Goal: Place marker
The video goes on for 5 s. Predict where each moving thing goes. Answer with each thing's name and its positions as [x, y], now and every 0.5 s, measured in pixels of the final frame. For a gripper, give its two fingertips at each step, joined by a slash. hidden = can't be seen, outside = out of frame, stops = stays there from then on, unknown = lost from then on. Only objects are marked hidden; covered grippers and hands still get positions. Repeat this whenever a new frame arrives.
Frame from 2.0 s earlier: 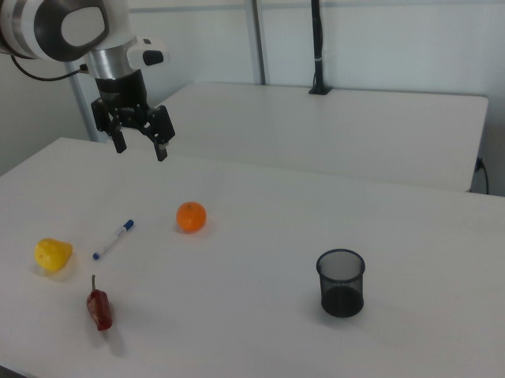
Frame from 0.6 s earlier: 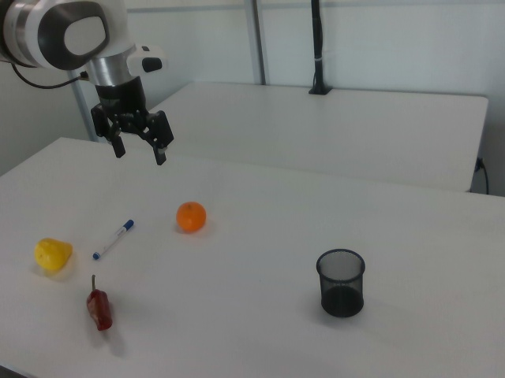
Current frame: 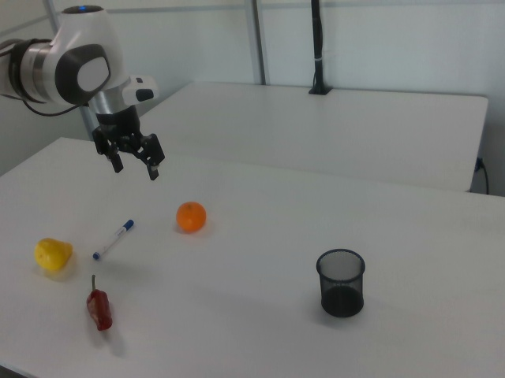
white marker with blue cap: [114, 239] [114, 239] [114, 239] [114, 239] [113, 239] [113, 239] [111, 218] [109, 192] [108, 165] [139, 162] [183, 163]
gripper: [154, 178]/[122, 172] [127, 188]/[100, 181] [116, 206]/[91, 201] [120, 225]/[100, 222] [121, 236]/[107, 234] [118, 240]/[112, 240] [120, 238]/[116, 237] [121, 201]/[117, 200] [115, 167]/[109, 165] [141, 158]/[135, 156] [186, 163]/[180, 160]

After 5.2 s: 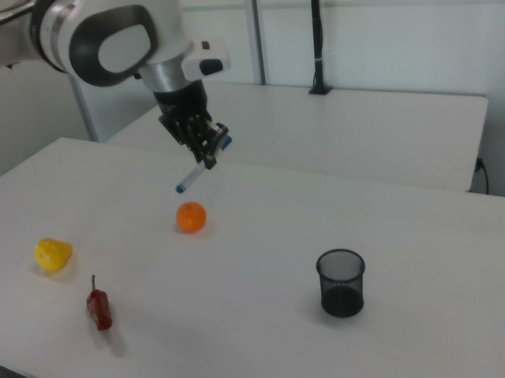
white marker with blue cap: [204, 165] [262, 188] [298, 205] [322, 218] [345, 231] [350, 241] [347, 251] [343, 260] [344, 268] [346, 276] [346, 276]
gripper: [212, 165]/[206, 163] [274, 189]/[268, 186] [317, 206]/[311, 203] [353, 218]/[347, 215] [358, 231]/[353, 228] [355, 251]/[350, 249] [353, 257]/[348, 255] [362, 261]/[342, 252] [365, 261]/[336, 249] [364, 256]/[331, 242] [313, 214]/[277, 196]

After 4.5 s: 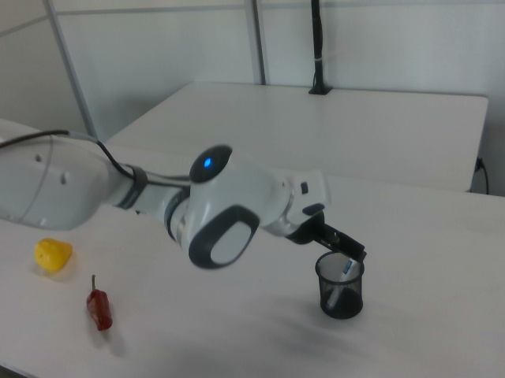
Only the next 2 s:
gripper: [364, 256]/[330, 241] [311, 213]/[275, 194] [201, 153]/[171, 134] [154, 143]/[122, 129] [168, 159]/[131, 151]

